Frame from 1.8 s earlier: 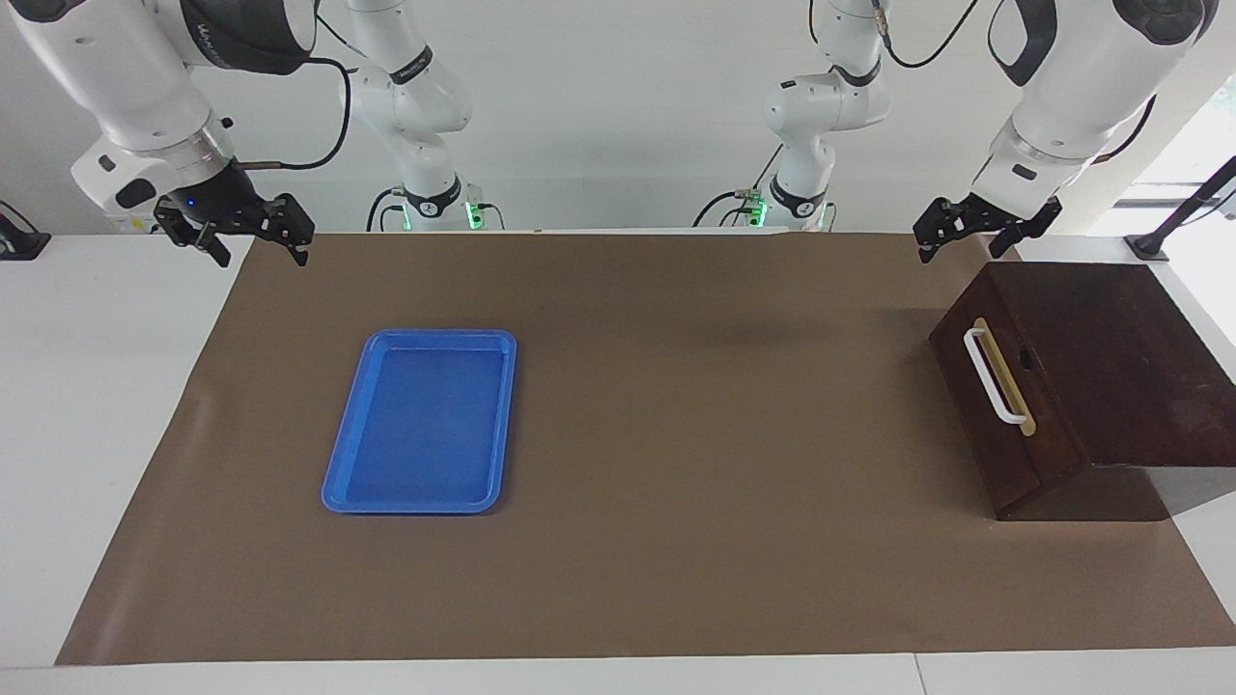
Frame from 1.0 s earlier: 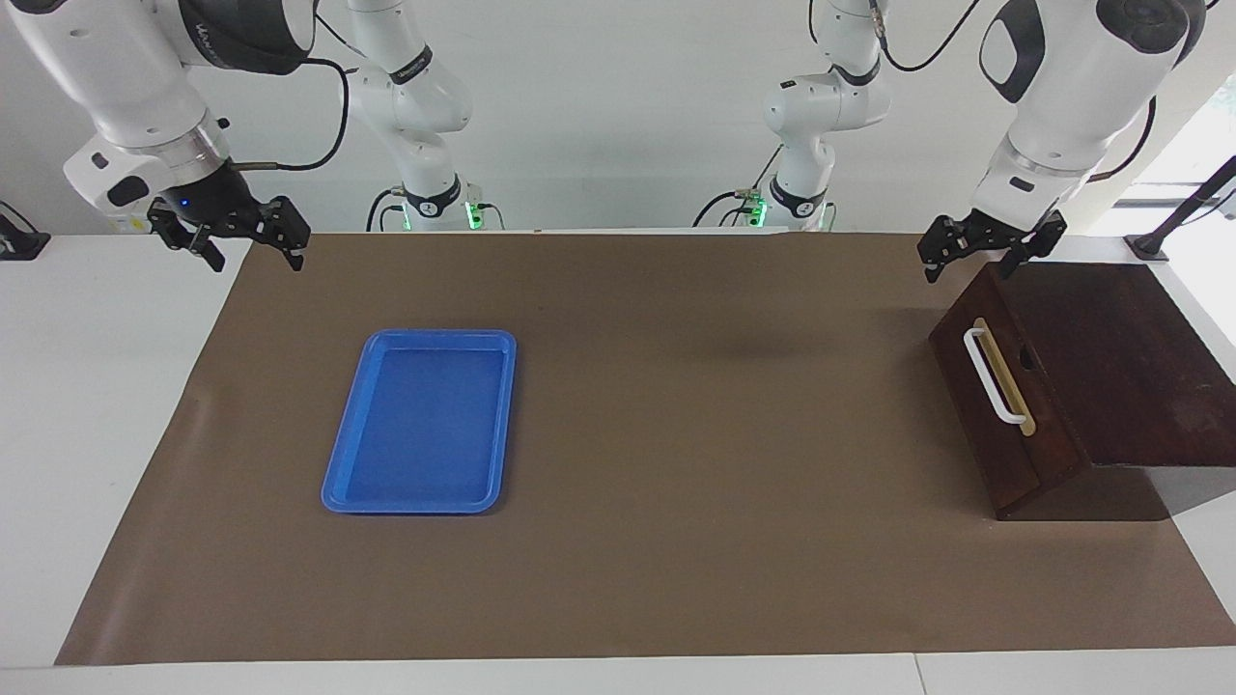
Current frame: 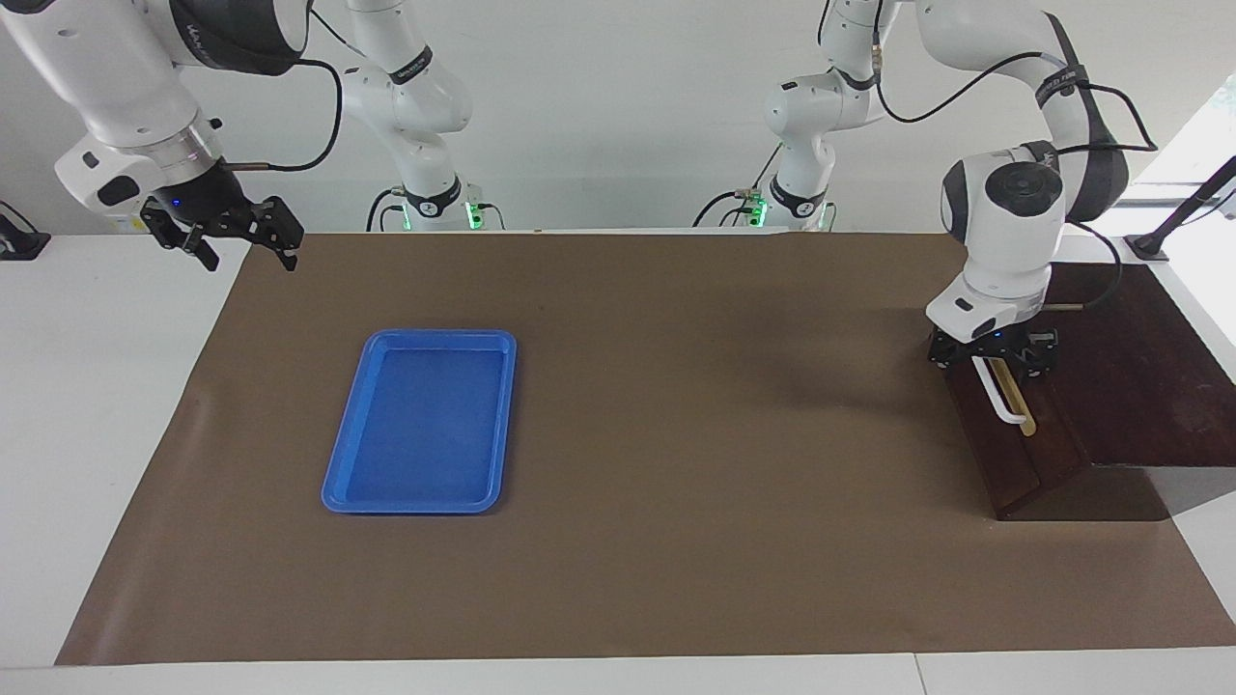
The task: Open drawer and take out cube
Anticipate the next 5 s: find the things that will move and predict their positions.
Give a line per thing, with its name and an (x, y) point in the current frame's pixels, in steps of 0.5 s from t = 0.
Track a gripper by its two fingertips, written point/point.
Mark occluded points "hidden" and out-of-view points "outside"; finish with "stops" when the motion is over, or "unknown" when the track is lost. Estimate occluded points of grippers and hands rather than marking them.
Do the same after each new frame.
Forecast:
yellow cube: hidden hidden hidden (988, 378) (929, 376) (929, 376) (929, 376) (929, 375) (920, 360) (812, 341) (665, 326)
wooden drawer with white handle: (1070, 388) (1070, 388) (1037, 388) (995, 388) (958, 388) stops
robot's left gripper: (953, 375)/(1022, 380) (948, 379)/(1016, 385) (929, 382)/(992, 387) (809, 387)/(867, 385) (815, 378)/(875, 372) (965, 377)/(1014, 351) (946, 402)/(967, 365) (933, 395)/(949, 367) (959, 379)/(969, 356) (818, 362)/(819, 336) (672, 341)/(668, 314)
robot's right gripper: (216, 265)/(289, 265) (216, 265)/(289, 265) (217, 265)/(290, 265) (217, 265)/(290, 265) (217, 265)/(290, 265) (218, 265)/(291, 265) (220, 265)/(293, 264) (221, 265)/(294, 264) (237, 267)/(307, 266) (305, 259)/(362, 268) (417, 271)/(457, 294)

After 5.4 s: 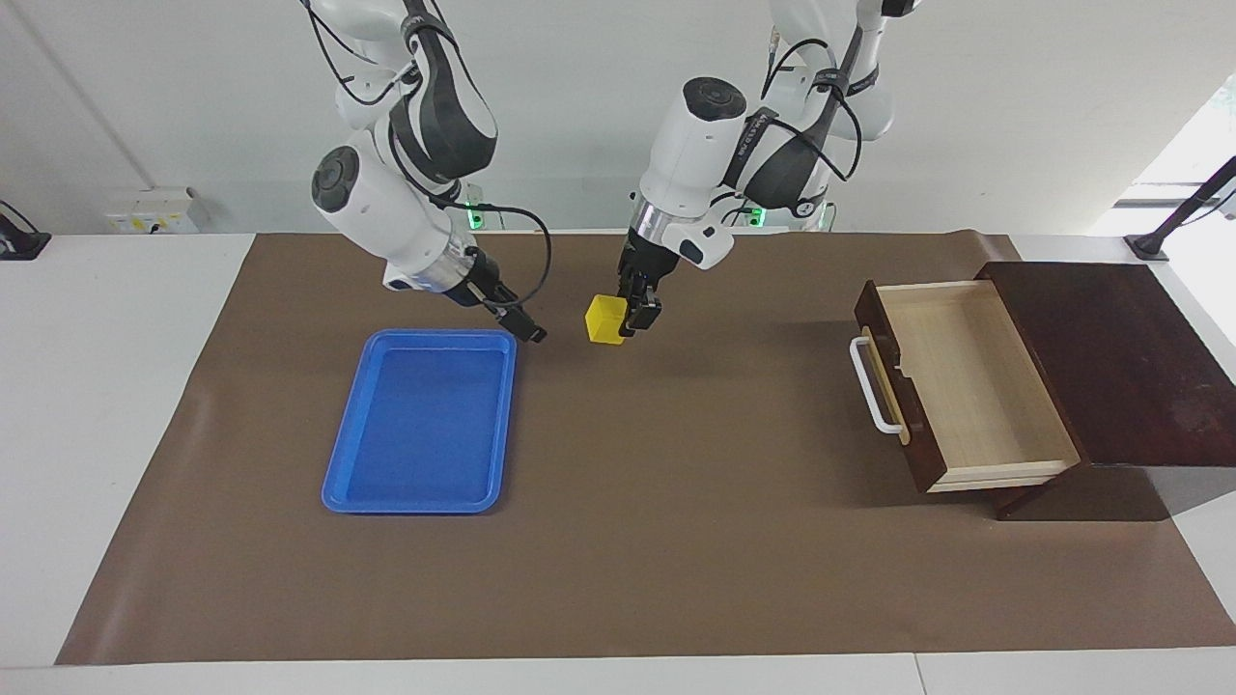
yellow cube: (606, 320) (608, 322) (608, 322) (608, 322) (608, 322) (565, 340) (506, 355) (458, 369) (471, 388) (489, 382) (489, 380)
wooden drawer with white handle: (958, 388) (958, 388) (958, 388) (958, 388) (958, 388) (958, 388) (979, 385) (1014, 383) (1070, 388) stops
robot's left gripper: (624, 335)/(619, 310) (625, 339)/(619, 314) (625, 339)/(618, 314) (624, 339)/(618, 314) (623, 339)/(616, 314) (733, 384)/(709, 340) (900, 417)/(878, 370) (1009, 411)/(997, 365) (1004, 412)/(996, 367) (932, 350)/(961, 309) (889, 281)/(946, 264)
robot's right gripper: (511, 302)/(538, 334) (572, 316)/(589, 355) (588, 308)/(607, 347) (597, 313)/(613, 345) (601, 321)/(611, 345) (575, 335)/(581, 360) (471, 358)/(469, 386) (459, 374)/(456, 400) (487, 384)/(484, 409) (490, 377)/(489, 402) (490, 374)/(489, 400)

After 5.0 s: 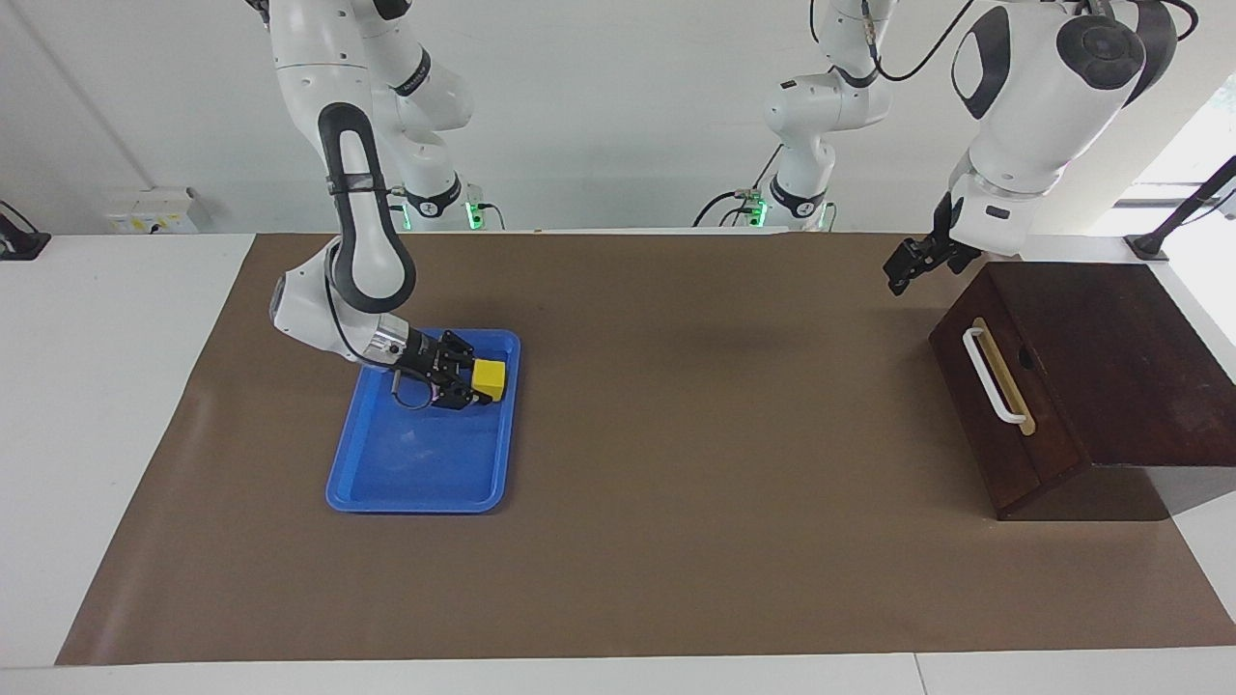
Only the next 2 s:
robot's right gripper: (490, 374)/(489, 400) (485, 366)/(483, 407) (433, 332)/(448, 368) (301, 313)/(363, 316) (261, 255)/(333, 250)

